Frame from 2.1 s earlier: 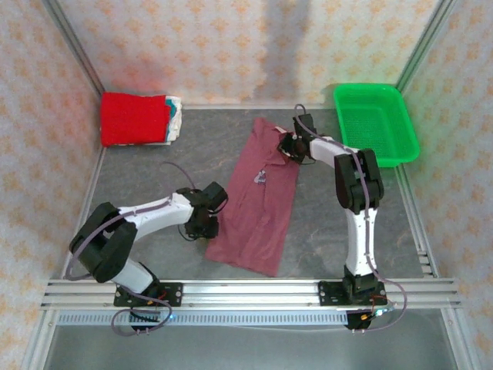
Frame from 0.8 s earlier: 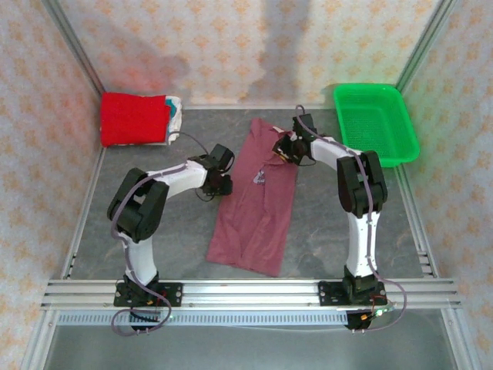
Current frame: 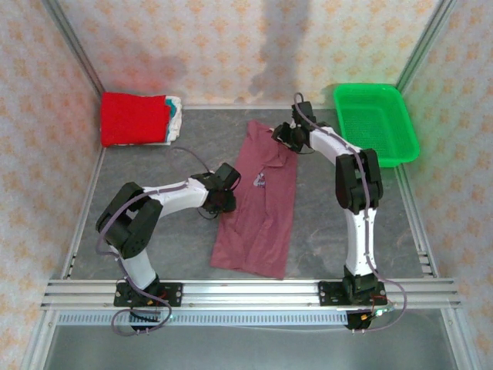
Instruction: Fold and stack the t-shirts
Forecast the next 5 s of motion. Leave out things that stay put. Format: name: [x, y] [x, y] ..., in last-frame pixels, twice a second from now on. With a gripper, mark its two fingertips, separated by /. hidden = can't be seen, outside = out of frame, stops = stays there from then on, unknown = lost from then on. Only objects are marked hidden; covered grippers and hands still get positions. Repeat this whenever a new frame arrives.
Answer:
left gripper: [234, 203]/[233, 208] [234, 203]/[233, 208] [234, 203]/[233, 208] [234, 203]/[233, 208] [229, 202]/[228, 207] [226, 209]/[225, 213] [225, 217]/[224, 222] [223, 224]/[223, 228] stops
right gripper: [272, 135]/[275, 139] [274, 141]/[277, 145] [279, 141]/[282, 145] [285, 149]/[288, 153] [288, 148]/[291, 152] [273, 165]/[276, 169] [253, 187]/[256, 191] [238, 204]/[240, 208] [238, 204]/[240, 208] [238, 205]/[240, 209] [243, 205]/[245, 209]

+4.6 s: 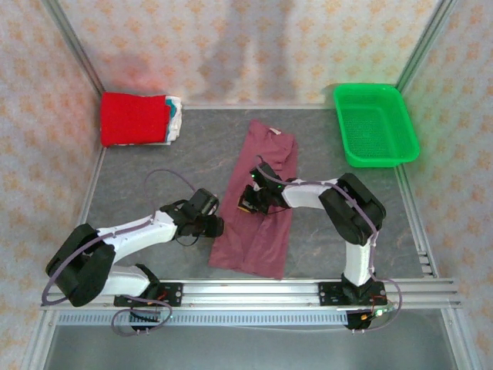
maroon t-shirt: [259, 203] [260, 204] [261, 205] [261, 205] [261, 205] [261, 205] [261, 206] [260, 204] [267, 197] [273, 197] [273, 198]
left gripper: [223, 226]/[223, 230] [222, 227]/[222, 231] [221, 228]/[220, 232] [220, 229]/[219, 234] [220, 235]/[219, 240] [220, 236]/[219, 241] [219, 238]/[218, 244] [218, 240]/[217, 245] [218, 239]/[216, 244] [235, 189]/[234, 194] [264, 142]/[261, 147]
right gripper: [238, 205]/[240, 209] [244, 206]/[246, 209] [250, 206]/[252, 210] [253, 205]/[256, 209] [250, 193]/[252, 198] [243, 230]/[244, 234] [240, 238]/[241, 242] [243, 237]/[245, 241] [257, 230]/[259, 234] [269, 184]/[270, 190] [280, 143]/[283, 146]

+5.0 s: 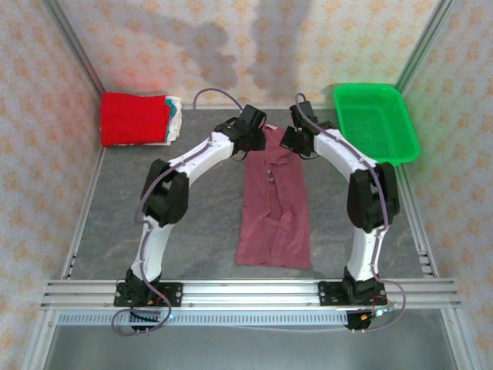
maroon t-shirt: [273, 198] [271, 191] [268, 186] [264, 181] [260, 177] [259, 176] [259, 176] [260, 177] [261, 179] stops
left gripper: [264, 142]/[261, 147] [259, 141]/[256, 144] [248, 148]/[246, 152] [234, 161]/[232, 165] [219, 173]/[218, 179] [212, 190]/[211, 196] [207, 208]/[206, 214] [212, 216]/[210, 223] [218, 222]/[217, 229] [224, 228]/[223, 235] [228, 230]/[226, 238]
right gripper: [280, 143]/[283, 146] [272, 141]/[275, 144] [263, 156]/[266, 159] [254, 183]/[256, 186] [245, 209]/[247, 213] [244, 216]/[246, 220] [245, 218]/[246, 222] [253, 212]/[254, 217] [262, 204]/[263, 209] [271, 199]/[271, 204] [277, 206]/[277, 212]

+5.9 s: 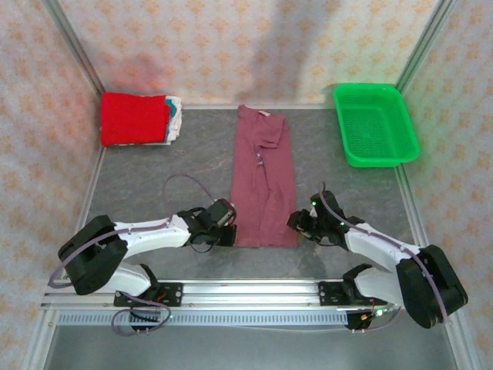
maroon t-shirt: [263, 181] [263, 181] [263, 181] [263, 181] [263, 181] [261, 183] [260, 176] [259, 168] [258, 165] stops
left gripper: [235, 234]/[233, 244] [235, 234]/[232, 244] [234, 235]/[232, 244] [234, 235]/[232, 244] [233, 238]/[233, 243] [229, 243]/[228, 246] [228, 222]/[227, 225] [226, 200]/[226, 203] [232, 178]/[232, 181] [237, 162]/[237, 165] [239, 174]/[238, 178]
right gripper: [289, 220]/[289, 227] [289, 225]/[292, 233] [290, 231]/[295, 239] [290, 234]/[297, 242] [284, 237]/[288, 242] [286, 240]/[288, 244] [285, 222]/[287, 225] [283, 203]/[285, 206] [281, 183]/[282, 186] [278, 169]/[280, 172] [273, 179]/[275, 183]

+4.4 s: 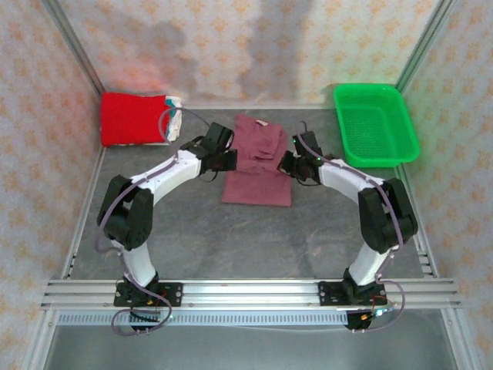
maroon t-shirt: [258, 163] [258, 163] [257, 162] [252, 171] [248, 173] [246, 173] stops
left gripper: [236, 160]/[236, 163] [238, 171]/[238, 175] [240, 183]/[239, 188] [235, 200]/[234, 205] [233, 207]/[232, 211] [232, 211]/[231, 215] [226, 206]/[224, 211] [225, 207]/[223, 212] [223, 207]/[221, 213] [222, 209]/[219, 215] [220, 210]/[218, 217]
right gripper: [279, 166]/[280, 170] [274, 177]/[276, 180] [270, 188]/[272, 191] [271, 198]/[273, 201] [265, 201]/[267, 205] [256, 202]/[259, 206] [251, 202]/[253, 206] [249, 201]/[252, 205] [248, 201]/[250, 205] [249, 203]/[252, 207] [250, 205]/[253, 209]

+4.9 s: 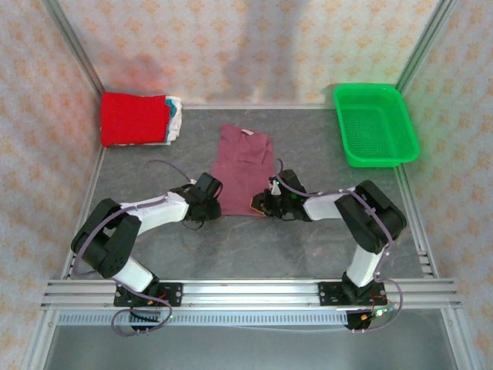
maroon t-shirt: [243, 173] [246, 173] [248, 173] [249, 173] [248, 172] [248, 179] [246, 189] [243, 182] [245, 174] [247, 166] [248, 167]
left gripper: [220, 210]/[218, 217] [223, 208]/[221, 213] [223, 207]/[222, 211] [223, 208]/[222, 211] [222, 208]/[221, 211] [223, 216]/[222, 219] [220, 218]/[220, 221] [211, 179]/[212, 182] [215, 153]/[216, 159] [223, 133]/[224, 141] [241, 162]/[240, 166]
right gripper: [250, 205]/[253, 209] [254, 201]/[257, 205] [266, 204]/[272, 211] [273, 208]/[281, 216] [272, 207]/[277, 213] [273, 215]/[275, 218] [277, 210]/[277, 213] [271, 174]/[272, 177] [270, 151]/[273, 156] [270, 134]/[277, 141] [250, 161]/[254, 166]

